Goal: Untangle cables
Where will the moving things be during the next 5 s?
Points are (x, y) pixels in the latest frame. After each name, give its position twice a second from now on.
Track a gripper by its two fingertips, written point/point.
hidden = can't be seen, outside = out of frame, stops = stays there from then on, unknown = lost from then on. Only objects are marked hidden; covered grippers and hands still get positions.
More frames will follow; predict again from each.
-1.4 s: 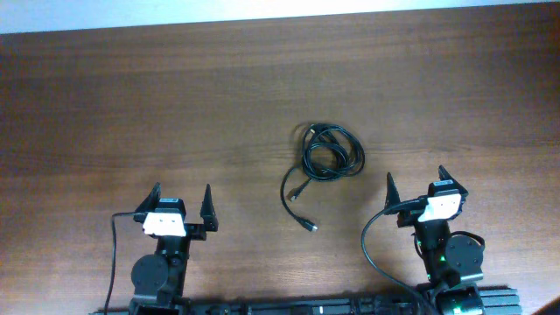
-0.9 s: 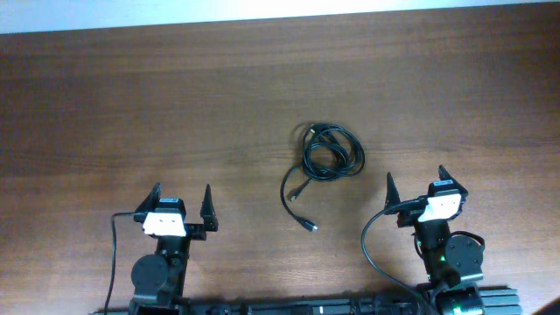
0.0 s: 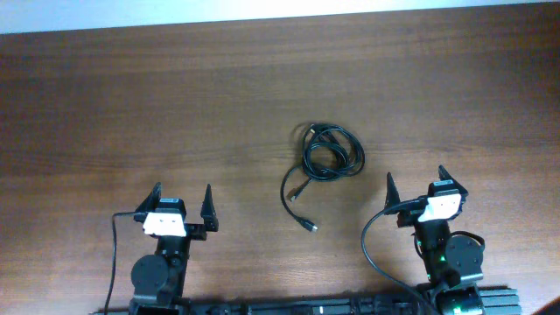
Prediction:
robot's left gripper: (160, 184)/(207, 186) (161, 186)/(208, 188) (163, 185)/(209, 187) (182, 180)/(224, 183) (190, 154)/(232, 158) (194, 125)/(236, 129) (233, 107)/(274, 118) (302, 134)/(325, 148) (314, 146)/(314, 146) (321, 132)/(321, 132) (316, 132)/(316, 132)
robot's right gripper: (389, 174)/(436, 167) (389, 174)/(436, 167) (389, 174)/(436, 167) (389, 174)/(436, 167) (386, 179)/(430, 174) (386, 187)/(430, 183) (379, 178)/(422, 174) (378, 181)/(422, 177) (378, 178)/(422, 174) (355, 163)/(376, 161) (341, 152)/(358, 155)

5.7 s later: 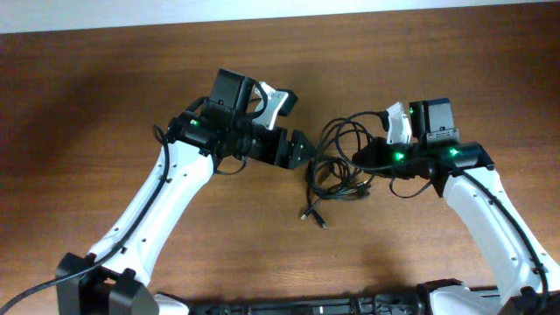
long black cable: (337, 164) (334, 151) (333, 153) (326, 164) (329, 131) (333, 147) (336, 146) (330, 132) (332, 124) (327, 121) (321, 119)
black cable with small plugs: (332, 176) (330, 164) (325, 165) (299, 170) (281, 130) (304, 142) (310, 137) (305, 120) (310, 109) (305, 108) (298, 109)
black cable with large plug: (333, 170) (332, 158) (327, 160) (306, 168) (289, 129) (309, 142) (314, 137) (310, 122) (313, 111) (308, 110) (301, 110)
robot's left gripper: (285, 143)/(314, 151) (283, 158)/(310, 159) (302, 167)/(317, 165) (262, 166)/(262, 166) (229, 132)/(229, 132) (283, 134)/(283, 134) (287, 119)/(287, 119) (276, 109)/(276, 109) (290, 94)/(290, 94) (290, 95)/(290, 95) (273, 89)/(273, 89)
robot's right gripper: (354, 158)/(355, 159) (346, 140)/(346, 140) (345, 141)/(346, 141) (385, 161)/(385, 161) (434, 129)/(444, 133) (371, 139)/(386, 139) (330, 163)/(344, 155) (347, 134)/(367, 128) (321, 148)/(339, 138) (329, 140)/(329, 140) (314, 144)/(335, 132)

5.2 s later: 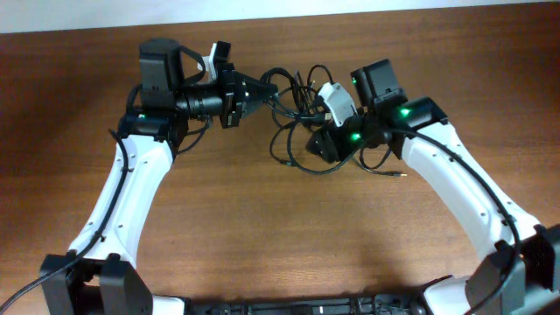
long black cable: (318, 118) (320, 115) (326, 115) (335, 118) (339, 118) (339, 118) (335, 118) (323, 125) (317, 124) (298, 145) (284, 153)
black cable with small plugs: (295, 109) (299, 107) (311, 108) (323, 110) (326, 109) (326, 108) (322, 108) (309, 115) (296, 116) (274, 145) (262, 161)
black cable with large plug: (298, 110) (301, 107) (312, 107) (324, 109) (327, 108) (327, 107) (323, 108) (309, 114) (298, 117) (278, 143) (266, 157)
robot's left gripper: (275, 91)/(275, 91) (270, 105)/(270, 105) (299, 107)/(299, 107) (307, 107)/(307, 107) (318, 105)/(318, 105) (319, 104)/(319, 104) (318, 100)/(318, 100) (310, 94)/(310, 94) (279, 101)/(279, 101) (224, 148)/(224, 148) (238, 165)/(238, 165)
robot's right gripper: (310, 146)/(326, 136) (341, 120)/(359, 132) (331, 115)/(345, 131) (332, 117)/(347, 133) (324, 127)/(327, 131) (313, 126)/(318, 137) (310, 122)/(319, 143) (298, 143)/(313, 154) (340, 142)/(362, 144) (319, 143)/(346, 153) (273, 141)/(300, 135)

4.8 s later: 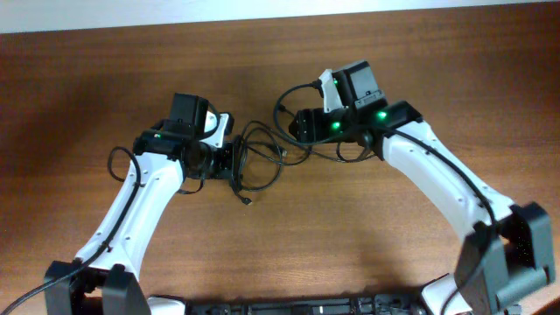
long black cable: (289, 156) (286, 156) (296, 154) (312, 144) (336, 135) (327, 141) (307, 153) (309, 157) (298, 157) (294, 157) (300, 160)
black cable with small plugs: (262, 161) (265, 165) (270, 165) (274, 159) (282, 154) (283, 157) (283, 162) (282, 162) (260, 159) (259, 160) (277, 164)
black cable with large plug: (267, 157) (269, 161) (275, 161) (279, 155) (286, 150) (288, 153) (288, 159) (289, 160) (272, 157) (268, 156) (280, 159)
robot's left gripper: (235, 164)/(235, 164) (246, 166)/(246, 166) (251, 167)/(251, 167) (251, 167)/(251, 167) (231, 160)/(231, 160) (235, 155)/(235, 155) (263, 156)/(263, 156) (265, 156)/(265, 156) (205, 157)/(205, 157) (224, 145)/(224, 145) (268, 157)/(268, 157)
robot's right gripper: (291, 128)/(319, 126) (268, 147)/(289, 139) (280, 130)/(296, 124) (319, 131)/(319, 131) (469, 79)/(469, 79) (444, 108)/(468, 122) (298, 152)/(325, 156) (315, 154)/(322, 152) (403, 161)/(403, 161) (401, 135)/(411, 141) (303, 132)/(313, 134)

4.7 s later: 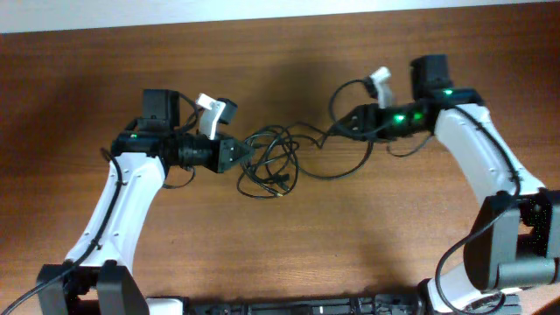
long black cable: (299, 157) (301, 163) (311, 171) (306, 163) (292, 141) (310, 148) (361, 118) (413, 120) (459, 134) (477, 140) (477, 140)
black cable with small plugs: (273, 163) (280, 166) (293, 176) (296, 164) (262, 129) (266, 132) (281, 138) (289, 142) (291, 144) (291, 144) (295, 123)
black cable with large plug: (277, 157) (283, 161) (296, 171) (299, 161) (277, 129) (289, 125) (311, 127) (322, 128) (326, 128) stops
robot's left gripper: (251, 149)/(251, 149) (272, 153)/(272, 153) (281, 159)/(281, 159) (287, 154)/(287, 154) (191, 107)/(191, 107) (204, 117)/(210, 117) (201, 134)/(217, 131) (217, 140)/(236, 138) stops
robot's right gripper: (333, 129)/(344, 131) (300, 140)/(312, 146) (307, 142)/(324, 149) (324, 154)/(324, 154) (404, 166)/(405, 166) (416, 163)/(416, 163) (500, 6)/(500, 6) outside outside (449, 94)/(478, 108) (301, 142)/(327, 125)

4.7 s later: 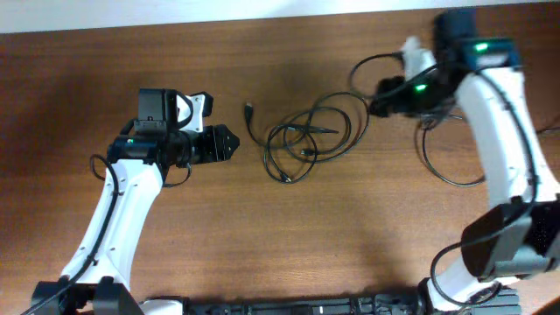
black cable with small plugs: (291, 144) (297, 109) (302, 74) (328, 44) (457, 149) (523, 123) (475, 157) stops
black cable with large plug: (326, 128) (325, 121) (324, 114) (339, 98) (315, 117) (315, 117) (315, 117) (315, 117) (315, 117) (311, 120) (310, 116)
robot's left gripper: (216, 143)/(237, 140) (216, 144)/(237, 141) (179, 163)/(209, 154) (167, 164)/(200, 151) stops
robot's right gripper: (370, 110)/(401, 112) (309, 141)/(324, 129) (322, 51)/(322, 51) (346, 20)/(346, 20) (458, 109)/(458, 109) (542, 90)/(542, 91) (407, 102)/(437, 115) (309, 109)/(338, 111) (349, 98)/(372, 103) (346, 119)/(346, 119) (338, 81)/(338, 81)

